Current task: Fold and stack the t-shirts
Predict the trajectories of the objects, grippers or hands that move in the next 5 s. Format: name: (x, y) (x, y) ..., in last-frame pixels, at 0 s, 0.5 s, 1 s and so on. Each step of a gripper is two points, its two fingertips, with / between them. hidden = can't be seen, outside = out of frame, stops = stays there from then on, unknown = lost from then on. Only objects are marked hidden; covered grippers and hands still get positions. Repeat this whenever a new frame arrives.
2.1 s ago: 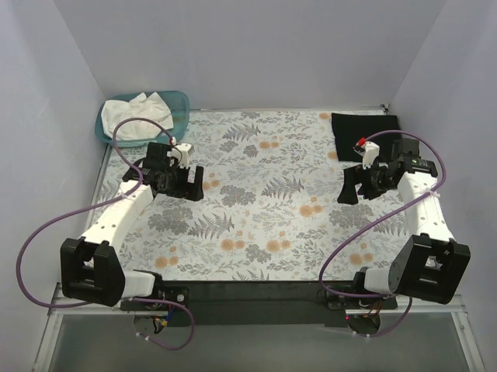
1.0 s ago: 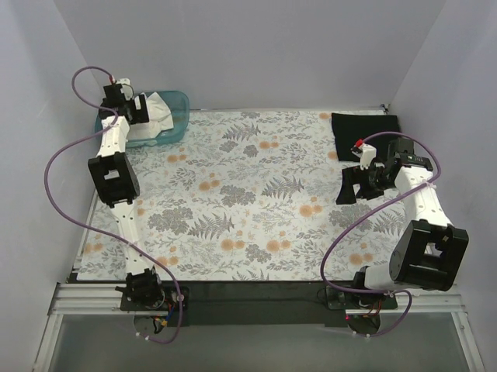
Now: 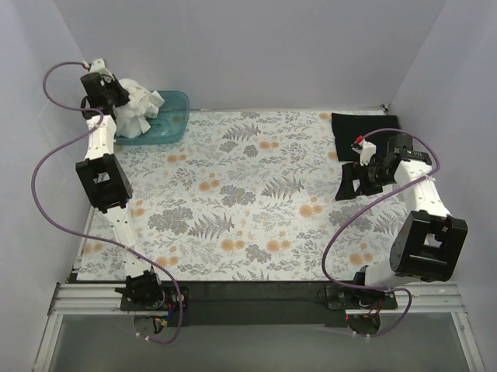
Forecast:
white t-shirt: (134, 108) (156, 65) (220, 158) (228, 192) (229, 196) (230, 196) (249, 201) (263, 206) (263, 209) (265, 210) (258, 216)
robot's left gripper: (126, 92)/(128, 92) (145, 18)/(148, 18) (180, 101)/(189, 98) (167, 162)/(179, 161) (173, 168)/(186, 170) (181, 165)/(195, 170) (208, 174)/(219, 187) (194, 199)/(195, 200) (223, 144)/(234, 156) (236, 163)/(237, 164) (149, 206)/(151, 207)
robot's right gripper: (336, 198)/(354, 194) (336, 192)/(354, 187) (336, 192)/(354, 186) (306, 207)/(320, 196) (281, 222)/(288, 213) (282, 220)/(282, 220) (318, 207)/(318, 207) (336, 210)/(336, 210) (340, 214)/(340, 214) (345, 214)/(345, 214) (354, 218)/(354, 218)

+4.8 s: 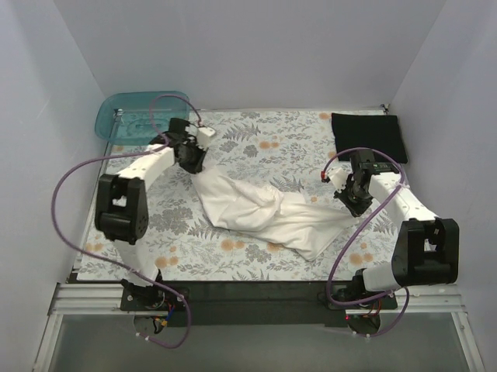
white t-shirt: (266, 213) (247, 220) (245, 220) (234, 214) (242, 218) (243, 219) stops
robot's left gripper: (200, 170)/(201, 171) (137, 223)/(144, 225) (201, 178)/(213, 188) (204, 174)/(205, 175) (174, 235)/(176, 240) (186, 186)/(194, 195) (212, 184)/(220, 183) (213, 183)/(222, 182) (216, 192)/(225, 191) (240, 222)/(244, 233) (231, 217)/(234, 234)

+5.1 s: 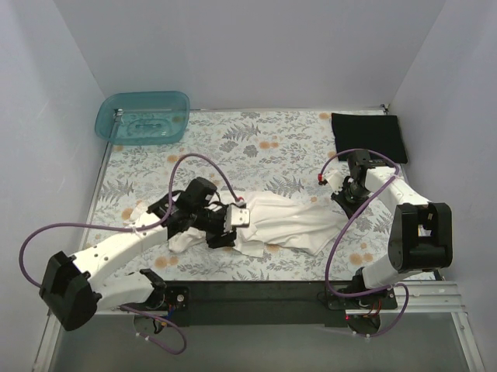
white t-shirt: (242, 222) (242, 222) (242, 222) (242, 222) (242, 221) (243, 220) (244, 220) (252, 168) (259, 127) (272, 143) (276, 208)
robot's left gripper: (236, 229)/(236, 244) (257, 252)/(255, 264) (261, 252)/(260, 260) (257, 237)/(257, 239) (234, 201)/(235, 202) (234, 203)/(235, 205) (230, 200)/(231, 201) (148, 103)/(150, 104) (129, 61)/(131, 61) (49, 89)/(54, 90) (93, 97)/(96, 98)
robot's right gripper: (350, 219)/(350, 219) (350, 219)/(350, 219) (350, 220)/(350, 220) (351, 219)/(351, 219) (345, 215)/(345, 215) (346, 218)/(350, 215) (348, 217)/(348, 217) (380, 131)/(380, 131) (412, 76)/(412, 76) outside (459, 88)/(459, 88)

